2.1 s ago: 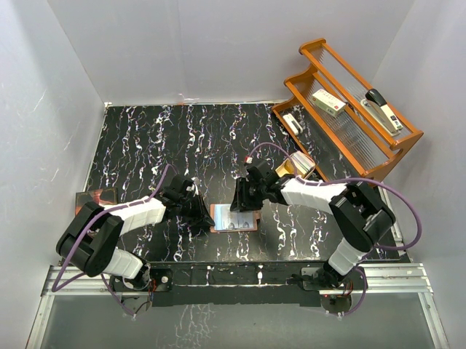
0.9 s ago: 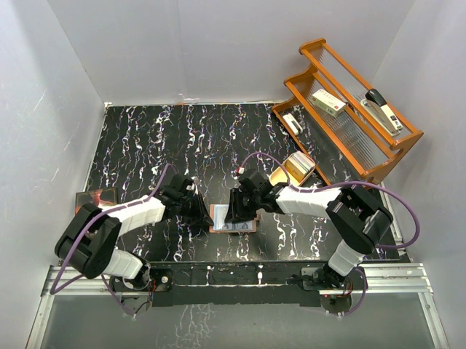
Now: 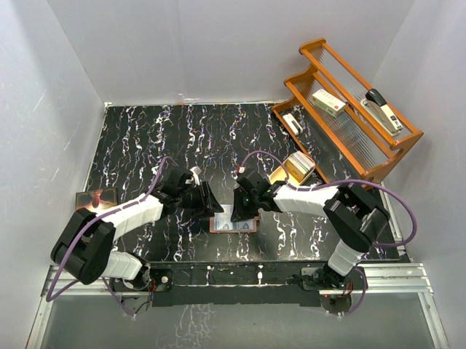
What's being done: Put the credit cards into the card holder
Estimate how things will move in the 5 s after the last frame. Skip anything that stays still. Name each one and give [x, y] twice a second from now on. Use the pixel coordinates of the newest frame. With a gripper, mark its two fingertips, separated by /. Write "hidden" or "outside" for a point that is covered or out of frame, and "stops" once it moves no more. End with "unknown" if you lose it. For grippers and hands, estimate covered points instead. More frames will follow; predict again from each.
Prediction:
robot's left gripper: [214, 214]/[223, 210] [216, 215]/[225, 211] [217, 216]/[224, 213] [220, 215]/[225, 212] [225, 213]/[231, 209] [232, 214]/[238, 210] [236, 214]/[242, 211] [238, 215]/[245, 212] [230, 215]/[238, 212] [224, 214]/[233, 212] [223, 214]/[231, 212]
robot's right gripper: [232, 219]/[234, 219] [233, 220]/[234, 220] [233, 220]/[234, 220] [231, 219]/[235, 219] [241, 197]/[250, 196] [265, 167]/[278, 166] [277, 163]/[292, 158] [287, 168]/[302, 161] [292, 166]/[303, 161] [294, 163]/[299, 160] [292, 162]/[294, 162]

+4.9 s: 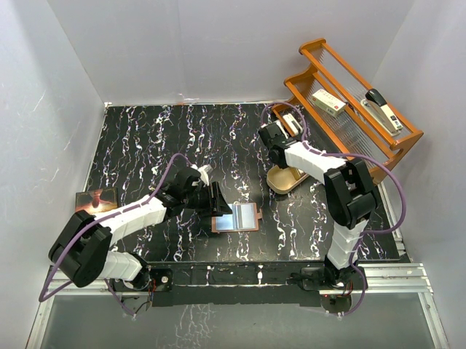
orange credit card with black stripe: hidden hidden [267, 174] [246, 188] [241, 193] [241, 195] [240, 197] [232, 199] [226, 207] [227, 212] [228, 215]
orange credit card: hidden hidden [268, 174] [246, 188] [243, 193] [244, 195] [246, 197] [256, 195] [280, 166] [284, 168] [286, 172]
robot's left gripper: [223, 214]/[232, 212] [222, 212]/[232, 209] [230, 201]/[239, 197] [235, 189]/[242, 185] [241, 182]/[242, 181] [242, 184]/[243, 183] [239, 186]/[240, 185] [229, 190]/[230, 190] [224, 198]/[225, 198] [226, 208]/[226, 207] [227, 208]/[228, 208]
robot's right gripper: [293, 162]/[295, 161] [288, 161]/[290, 161] [268, 167]/[269, 166] [245, 183]/[246, 183] [243, 183]/[245, 184] [244, 189]/[245, 189] [246, 191]/[246, 191] [255, 188]/[256, 188] [279, 159]/[281, 158] [291, 163]/[293, 162] [281, 166]/[292, 162]

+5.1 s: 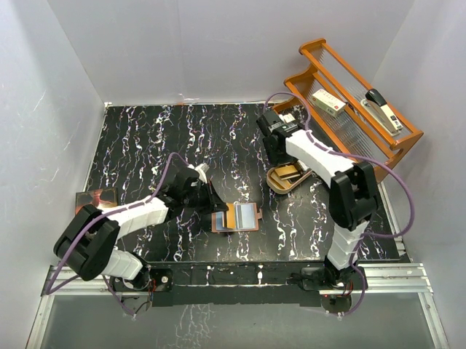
brown card holder with clear sleeves: [235, 217] [235, 217] [235, 217] [235, 217] [235, 217] [235, 217] [235, 217] [233, 217] [231, 217] [228, 216] [226, 216]
robot's right gripper: [279, 165]/[291, 162] [257, 185]/[269, 183] [249, 202]/[262, 201] [254, 213]/[263, 212] [257, 216]/[262, 216] [257, 216]/[262, 216] [257, 216]/[261, 216] [257, 217]/[261, 217] [256, 220]/[259, 220] [256, 220]/[260, 220] [249, 210]/[259, 209]

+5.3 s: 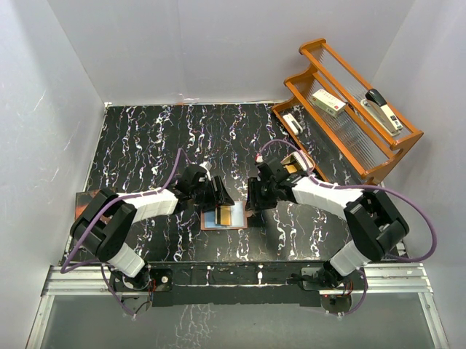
robot's left gripper: [220, 207]/[232, 202] [215, 206]/[229, 201] [209, 206]/[226, 201] [204, 207]/[222, 203] [207, 209]/[224, 205] [215, 210]/[229, 205] [222, 210]/[235, 204] [221, 212]/[235, 205] [209, 206]/[224, 199] [203, 204]/[217, 195] [201, 207]/[213, 197]
robot's right gripper: [246, 209]/[255, 208] [246, 212]/[248, 212] [246, 216]/[247, 216] [245, 215]/[247, 215] [246, 216]/[247, 216] [245, 217]/[247, 217] [245, 216]/[246, 216] [248, 214]/[251, 214] [238, 202]/[245, 203] [219, 209]/[226, 209] [215, 216]/[220, 216]

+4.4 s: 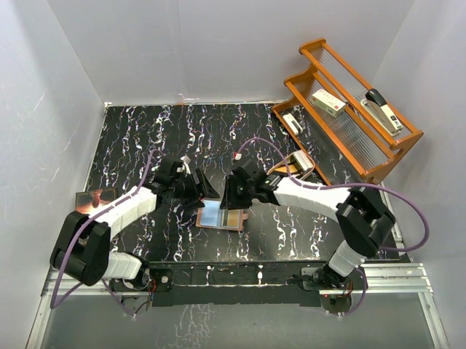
brown card holder with clear sleeves: [221, 216] [221, 216] [220, 215] [219, 215] [219, 215] [225, 215] [230, 214] stops
orange credit card with black stripe: [231, 216] [231, 216] [230, 215] [229, 215] [229, 215] [235, 216] [240, 216] stops
robot's left gripper: [204, 204]/[218, 196] [200, 207]/[212, 197] [202, 209]/[214, 200] [200, 210]/[213, 201] [206, 210]/[216, 201] [212, 205]/[219, 197] [216, 209]/[223, 200] [213, 205]/[222, 197] [210, 207]/[220, 198] [213, 208]/[223, 200] [213, 209]/[224, 200]
robot's right gripper: [221, 207]/[228, 208] [215, 215]/[220, 215] [217, 216]/[219, 216] [217, 216]/[219, 216] [217, 216]/[218, 216] [218, 215]/[224, 214] [225, 209]/[234, 207] [223, 208]/[231, 207] [224, 211]/[229, 211] stops

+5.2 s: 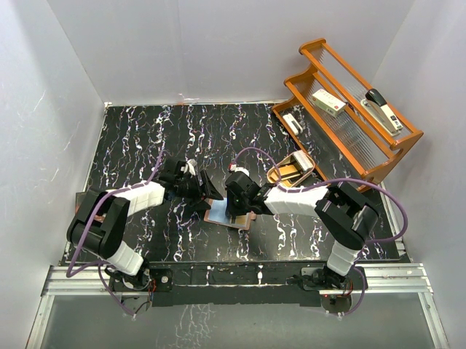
robot's left gripper: [211, 207]/[223, 198] [213, 208]/[224, 199] [218, 206]/[226, 198] [224, 208]/[230, 202] [235, 213]/[242, 207] [235, 218]/[244, 212] [223, 212]/[236, 208] [207, 207]/[220, 203] [207, 208]/[220, 203] [208, 207]/[221, 204] [216, 196]/[228, 195]
robot's right gripper: [227, 213]/[228, 213] [227, 213]/[228, 213] [227, 212]/[229, 212] [231, 211]/[236, 210] [243, 193]/[250, 192] [257, 174]/[268, 172] [273, 173]/[284, 171] [278, 175]/[286, 172] [281, 173]/[283, 173] [287, 168]/[289, 167] [293, 167]/[295, 167]

